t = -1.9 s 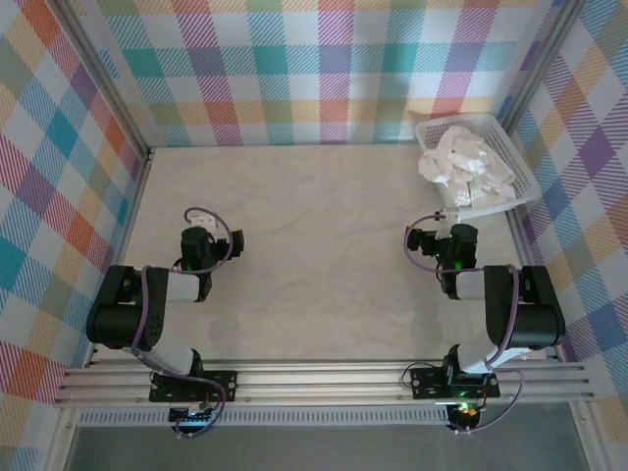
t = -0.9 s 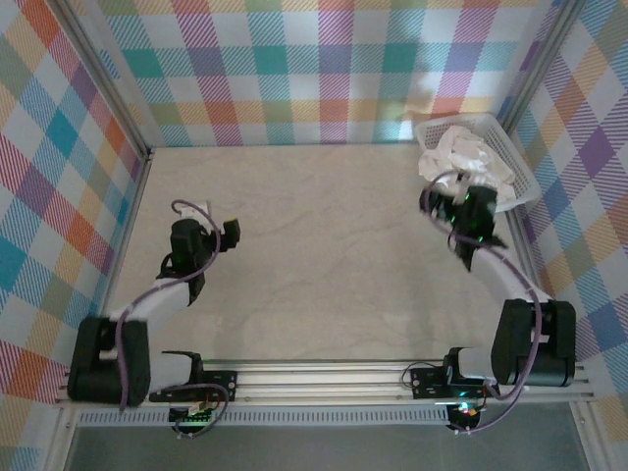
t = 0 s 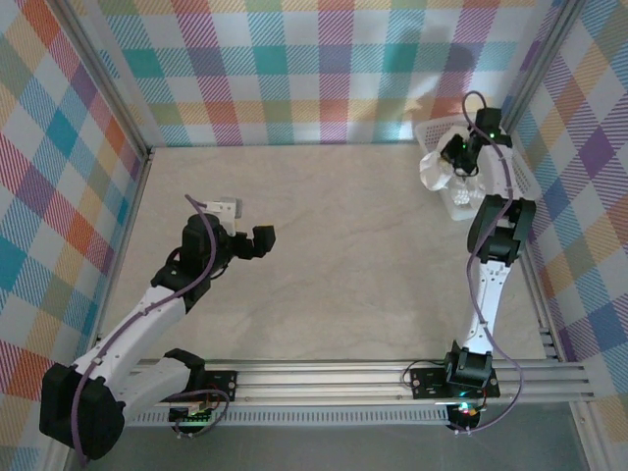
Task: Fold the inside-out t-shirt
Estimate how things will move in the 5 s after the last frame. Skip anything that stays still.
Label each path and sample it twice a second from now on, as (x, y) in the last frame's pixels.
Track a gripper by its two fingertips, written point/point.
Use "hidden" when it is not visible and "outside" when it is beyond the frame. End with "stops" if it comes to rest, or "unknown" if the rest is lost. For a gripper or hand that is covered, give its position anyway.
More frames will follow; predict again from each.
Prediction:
white t-shirt: (465, 169) (392, 165) (345, 171) (336, 190) (327, 209) (330, 204) (341, 184) (292, 166) (326, 218) (350, 276) (343, 280)
robot's left gripper: (238, 224)/(270, 227) (243, 192)/(277, 194) (228, 205)/(264, 200) (270, 224)/(302, 216) (238, 217)/(263, 200) (239, 215)/(256, 200) (235, 151)/(235, 151) (155, 118)/(155, 117) (248, 133)/(248, 133) (261, 247)/(283, 257) (292, 213)/(318, 213)
robot's right gripper: (444, 157)/(445, 157) (429, 42)/(430, 42) (368, 223)/(380, 233) (363, 231)/(381, 241) (364, 230)/(364, 230) (379, 229)/(379, 229) (419, 170)/(420, 170) (429, 138)/(429, 138) (428, 147)/(428, 147) (449, 244)/(465, 259) (423, 252)/(447, 272)

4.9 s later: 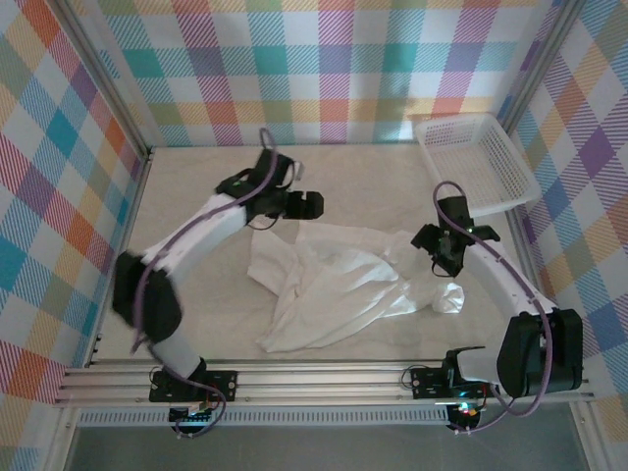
white t-shirt: (343, 283) (338, 263) (333, 244) (327, 231) (323, 235) (318, 239) (313, 232) (309, 223) (309, 223) (309, 223) (313, 219)
robot's left gripper: (288, 206)/(317, 207) (292, 230)/(313, 228) (307, 221)/(307, 221) (241, 104)/(242, 104) (89, 64)/(90, 64) (142, 54)/(142, 54) (191, 129)/(212, 119) (300, 216)/(321, 251) (302, 284)/(323, 306) (305, 295)/(305, 295) (320, 258)/(320, 258)
robot's right gripper: (422, 243)/(446, 262) (426, 266)/(450, 288) (438, 280)/(450, 294) (462, 182)/(463, 182) (507, 105)/(508, 105) (475, 85)/(475, 85) (414, 125)/(428, 133) (378, 258)/(395, 266) (379, 272)/(397, 281) (378, 266)/(395, 276) (352, 267)/(371, 254)

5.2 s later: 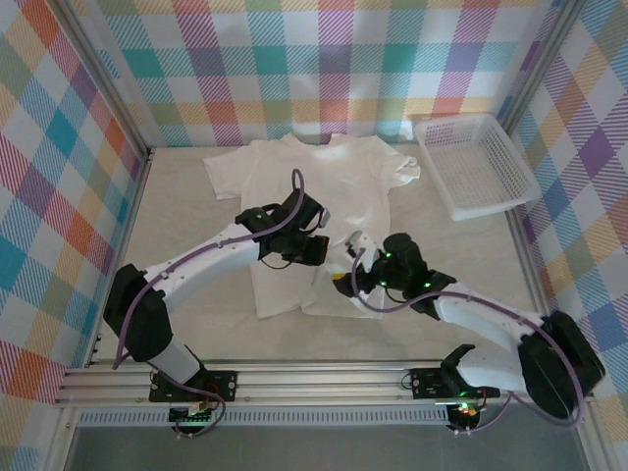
white t-shirt: (315, 218) (313, 215) (314, 213) (317, 212) (321, 211) (326, 204) (329, 211) (331, 226) (328, 230) (326, 219) (324, 209)
robot's left gripper: (321, 256)/(321, 256) (305, 253)/(322, 257) (308, 248)/(336, 268) (296, 222)/(296, 222) (314, 209)/(315, 209) (318, 193)/(319, 193) (355, 183)/(356, 183) (372, 156)/(373, 156) (369, 155)/(370, 155) (378, 123)/(378, 123) (379, 122)/(379, 122)
robot's right gripper: (333, 276)/(350, 254) (349, 235)/(349, 235) (348, 238)/(348, 238) (372, 230)/(373, 230) (325, 251)/(332, 242) (329, 219)/(329, 219) (348, 190)/(348, 190) (317, 216)/(317, 216) (309, 211)/(309, 211) (309, 214)/(310, 215) (304, 246)/(332, 243)

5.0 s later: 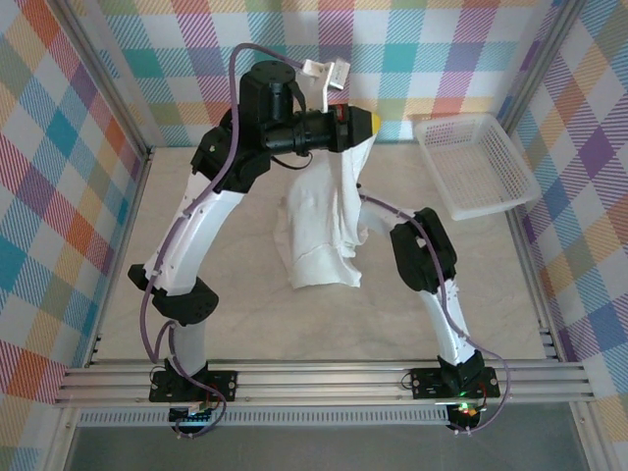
white t-shirt: (324, 209) (323, 218) (335, 201) (336, 200) (348, 213) (337, 226) (320, 238) (323, 242) (345, 245) (323, 244) (299, 239)
robot's left gripper: (379, 122)/(379, 122) (345, 122)/(345, 122) (241, 205)/(241, 204) (256, 196)/(280, 187) (340, 155)/(354, 166) (328, 147)/(328, 147) (288, 167)/(289, 167) (232, 232)/(251, 221) (298, 214)/(320, 216) (309, 218)/(310, 218) (292, 191)/(292, 191)
robot's right gripper: (304, 246)/(332, 243) (318, 249)/(318, 249) (324, 187)/(325, 187) (322, 176)/(322, 176) (316, 193)/(316, 193) (315, 206)/(315, 206) (318, 212)/(318, 212) (352, 168)/(352, 168) (339, 172)/(340, 172) (357, 190)/(358, 190) (334, 243)/(350, 233)

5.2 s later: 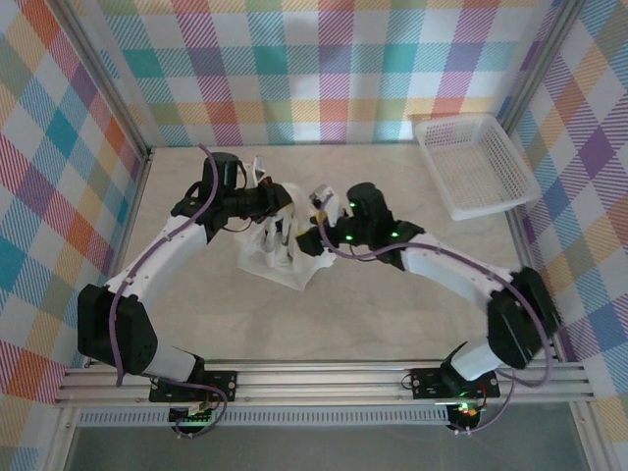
white t-shirt: (289, 236) (296, 246) (302, 255) (303, 254) (304, 253) (303, 254) (303, 254) (305, 254) (307, 253) (314, 246) (308, 254)
robot's left gripper: (295, 199)/(295, 199) (253, 203)/(263, 200) (243, 234)/(260, 234) (270, 238)/(291, 234) (282, 218)/(283, 217) (282, 202)/(282, 202) (281, 184)/(281, 184) (239, 200)/(254, 191) (278, 234)/(307, 238) (304, 216)/(304, 216) (308, 218)/(308, 218)
robot's right gripper: (297, 236)/(312, 220) (300, 218)/(301, 218) (311, 215)/(311, 215) (309, 214)/(309, 213) (331, 204)/(331, 204) (346, 219)/(359, 215) (296, 236)/(300, 233) (313, 193)/(313, 193) (310, 181)/(310, 181) (340, 171)/(342, 171) (354, 215)/(370, 215)

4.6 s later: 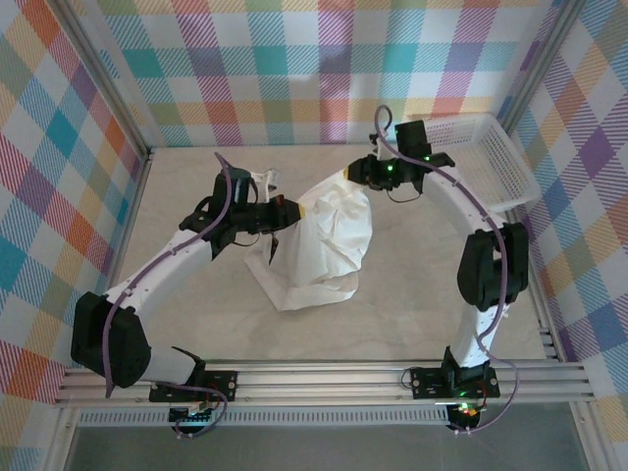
white t-shirt: (316, 244) (306, 256) stops
robot's left gripper: (304, 213)/(304, 213) (309, 219)/(309, 219) (287, 217)/(288, 217) (257, 255)/(271, 250) (315, 231)/(327, 238) (324, 212)/(324, 212) (325, 217)/(325, 217) (311, 211)/(311, 211) (280, 218)/(293, 219) (299, 230)/(314, 239) (309, 199)/(309, 199)
robot's right gripper: (345, 176)/(351, 179) (336, 232)/(353, 229) (326, 217)/(326, 217) (349, 221)/(349, 221) (339, 215)/(339, 215) (350, 201)/(357, 201) (332, 237)/(345, 237) (331, 237)/(331, 237) (328, 209)/(328, 209) (326, 204)/(326, 204) (340, 203)/(343, 204)

